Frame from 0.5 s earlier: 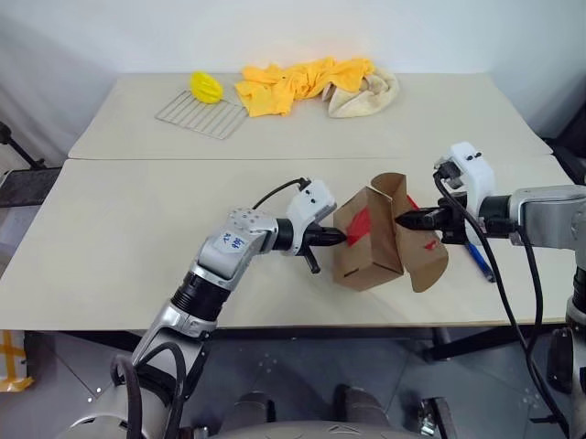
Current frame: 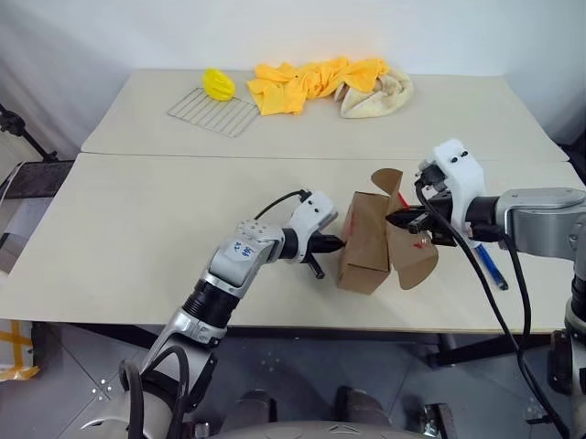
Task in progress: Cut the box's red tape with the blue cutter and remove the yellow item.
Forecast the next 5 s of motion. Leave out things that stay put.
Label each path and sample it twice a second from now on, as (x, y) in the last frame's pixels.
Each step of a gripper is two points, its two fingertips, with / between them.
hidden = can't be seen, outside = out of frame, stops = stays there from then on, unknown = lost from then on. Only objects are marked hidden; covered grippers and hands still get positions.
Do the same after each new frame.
cardboard box with red tape: (384, 235) (382, 242) (381, 248) (380, 253) (389, 244) (398, 234) (395, 230) (391, 232) (387, 234) (393, 235) (399, 236)
left gripper: (345, 242)/(345, 245) (357, 232)/(357, 235) (369, 222)/(368, 225) (384, 228)/(383, 231) (366, 240)/(365, 243) (349, 252)/(348, 254) (349, 236)/(349, 239) (353, 207)/(353, 210) (380, 197)/(380, 200) (368, 217)/(368, 220) (355, 238)/(355, 241)
right gripper: (387, 216)/(385, 219) (387, 221)/(385, 223) (387, 226)/(385, 228) (386, 230)/(385, 232) (396, 219)/(395, 222) (407, 209)/(405, 211) (406, 205)/(405, 207) (403, 205)/(401, 208) (398, 206)/(396, 209) (412, 208)/(411, 210) (426, 209)/(425, 212)

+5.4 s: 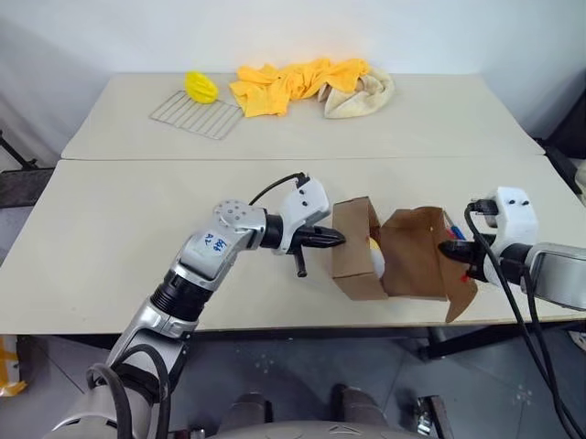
cardboard box with red tape: (400, 254) (385, 262) (392, 260) (398, 256) (403, 251) (406, 250) (406, 250) (406, 250) (406, 250) (401, 248) (399, 247)
yellow and white egg-shaped toy: (367, 258) (355, 265) (359, 262) (359, 261) (360, 260) (360, 260) (362, 261) (369, 238) (379, 198) (335, 165) (278, 178)
left gripper: (345, 238)/(345, 241) (325, 262)/(325, 264) (331, 260)/(331, 262) (315, 238)/(318, 244) (298, 216)/(306, 226) (310, 211)/(319, 229) (354, 244)/(352, 265) (375, 229)/(373, 248) (383, 183)/(386, 196) (351, 155)/(359, 171) (315, 179)/(331, 204)
right gripper: (439, 245)/(438, 248) (422, 259)/(420, 261) (408, 256)/(407, 259) (444, 245)/(430, 260) (480, 233)/(454, 260) (502, 236)/(467, 272) (515, 250)/(472, 288) (533, 244)/(486, 283) (555, 225)/(508, 264) (539, 214)/(499, 252) (513, 208)/(481, 245)

